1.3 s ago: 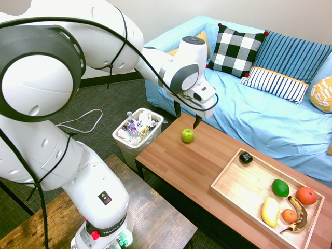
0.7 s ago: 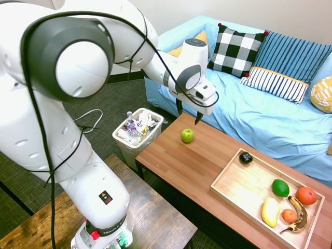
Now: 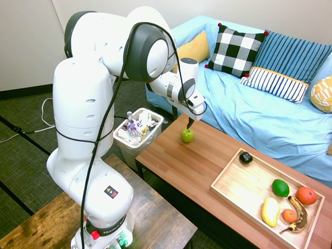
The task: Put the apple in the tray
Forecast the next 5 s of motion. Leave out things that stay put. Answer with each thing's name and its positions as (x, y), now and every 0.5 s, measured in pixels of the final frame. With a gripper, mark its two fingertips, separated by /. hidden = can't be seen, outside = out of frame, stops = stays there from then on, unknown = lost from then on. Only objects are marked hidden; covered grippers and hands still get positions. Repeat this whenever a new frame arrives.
green apple: (187, 135) (187, 135) (187, 135) (189, 133) (192, 129) (204, 134) (229, 149) (252, 165) (253, 177) (252, 179) (253, 179)
gripper: (189, 126)/(178, 118) (194, 129)/(184, 122) (194, 135)/(185, 127) (193, 138)/(184, 130) (192, 137)/(184, 131) (208, 127)/(200, 120) (242, 147)/(235, 138) (255, 172)/(249, 161) (255, 182)/(249, 171) stops

